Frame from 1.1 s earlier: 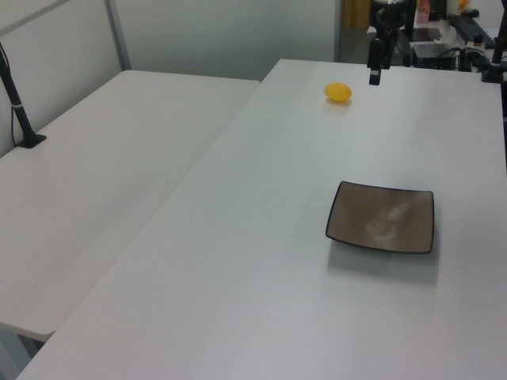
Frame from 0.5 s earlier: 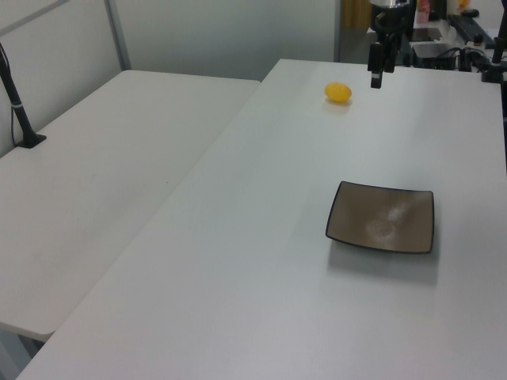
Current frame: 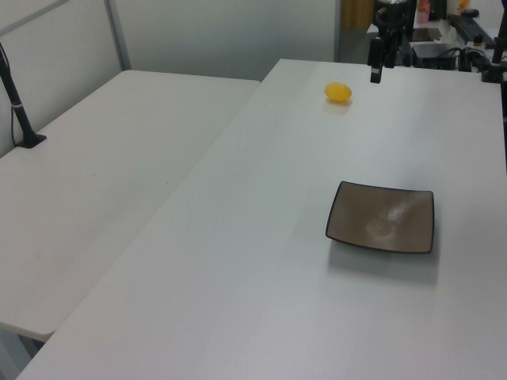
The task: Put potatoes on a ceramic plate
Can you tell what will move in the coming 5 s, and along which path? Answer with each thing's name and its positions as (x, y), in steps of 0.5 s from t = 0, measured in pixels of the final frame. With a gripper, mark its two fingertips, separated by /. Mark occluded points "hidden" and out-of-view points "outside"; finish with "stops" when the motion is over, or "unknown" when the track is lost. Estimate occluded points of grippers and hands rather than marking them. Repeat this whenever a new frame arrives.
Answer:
yellow potato: (338, 93) (338, 93) (338, 93) (338, 93) (338, 93) (338, 93) (338, 93) (338, 93) (338, 93) (337, 90) (334, 79)
gripper: (389, 69)/(376, 83) (385, 61)/(370, 73) (376, 54)/(358, 64) (367, 63)/(347, 73) (357, 61)/(335, 67) (350, 73)/(328, 79) (352, 79)/(330, 84) (350, 82)/(329, 88) (349, 89)/(329, 96) (346, 90)/(330, 95) (341, 77)/(326, 82)

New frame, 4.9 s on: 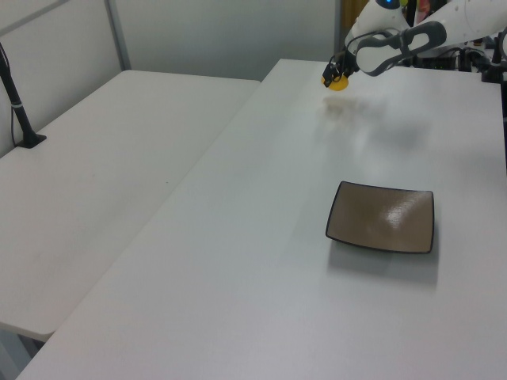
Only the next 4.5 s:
yellow potato: (335, 81) (335, 77) (336, 82) (336, 109) (345, 139) (356, 171) (370, 197) (375, 202) (383, 213) (387, 219)
gripper: (343, 80)/(327, 85) (345, 74)/(329, 80) (344, 81)/(329, 88) (341, 108)/(330, 119) (348, 136)/(340, 150) (357, 164)/(350, 180) (360, 166)/(352, 186) (361, 164)/(352, 184) (376, 149)/(368, 171) (385, 112)/(378, 132)

